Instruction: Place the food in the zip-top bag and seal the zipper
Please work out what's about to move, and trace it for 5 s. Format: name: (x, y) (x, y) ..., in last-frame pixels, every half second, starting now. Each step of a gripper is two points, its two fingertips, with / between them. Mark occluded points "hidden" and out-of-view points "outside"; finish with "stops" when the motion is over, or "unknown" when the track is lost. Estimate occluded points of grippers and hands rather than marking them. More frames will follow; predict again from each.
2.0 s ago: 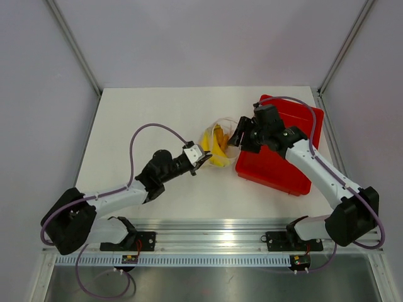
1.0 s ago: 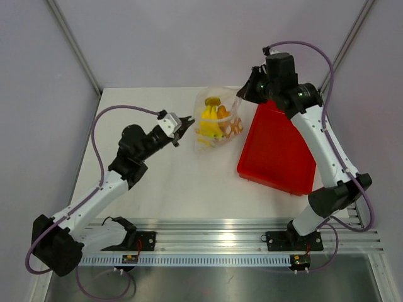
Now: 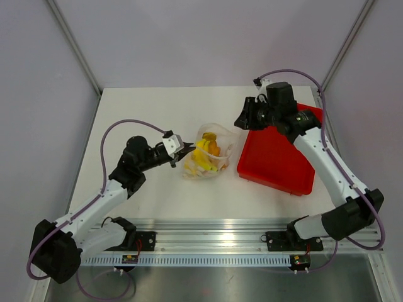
clear polka-dot zip-top bag with food: (210, 152) (208, 154) (206, 157) (206, 158) (205, 160) (205, 162) stops
robot's left gripper: (195, 146)/(195, 146) (196, 143)/(196, 144) (192, 143)/(192, 144) (191, 142)/(191, 143) (191, 144)/(191, 145) (190, 145)/(190, 145) (185, 128)/(189, 150) (173, 127)/(184, 143) (181, 132)/(188, 146) (188, 136)/(191, 145) (191, 137)/(193, 143)
robot's right gripper: (235, 124)/(241, 123) (215, 135)/(219, 125) (198, 139)/(199, 124) (194, 152)/(193, 136) (191, 148)/(191, 136) (191, 145)/(191, 143) (195, 144)/(195, 144) (196, 139)/(196, 139) stops

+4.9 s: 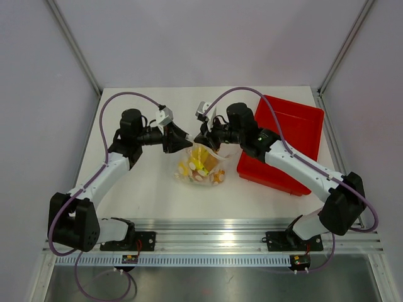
clear polka-dot zip-top bag with food: (203, 163) (203, 162) (202, 161) (203, 161) (203, 162) (201, 163) (203, 165) (210, 161) (212, 167) (214, 173) (214, 173)
robot's left gripper: (191, 137)/(193, 143) (192, 141)/(192, 141) (192, 141)/(192, 141) (192, 143)/(192, 143) (192, 145)/(192, 145) (190, 144)/(190, 144) (183, 136)/(183, 136) (177, 124)/(177, 124) (174, 120)/(178, 127) (190, 122)/(196, 145) (201, 142)/(200, 158)
robot's right gripper: (195, 140)/(195, 140) (193, 138)/(194, 134) (190, 145)/(191, 138) (190, 143)/(191, 140) (190, 142)/(190, 142) (193, 144)/(193, 144) (200, 144)/(200, 144) (212, 148)/(212, 148) (219, 154)/(219, 154) (214, 155)/(214, 155) (214, 155)/(214, 155)

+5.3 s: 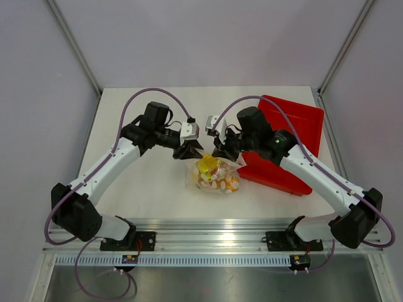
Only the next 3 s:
clear polka-dot zip-top bag with food: (214, 173) (211, 168) (206, 162) (200, 160) (197, 158) (202, 146) (211, 143)
robot's left gripper: (203, 151)/(203, 156) (199, 149)/(199, 149) (189, 138)/(189, 138) (181, 134)/(181, 134) (178, 135)/(178, 135) (180, 121)/(181, 123) (153, 91)/(174, 109)
robot's right gripper: (213, 153)/(213, 153) (213, 151)/(213, 151) (213, 148)/(213, 148) (217, 151)/(217, 151) (225, 157)/(225, 157) (220, 134)/(220, 134) (211, 153)/(220, 138)

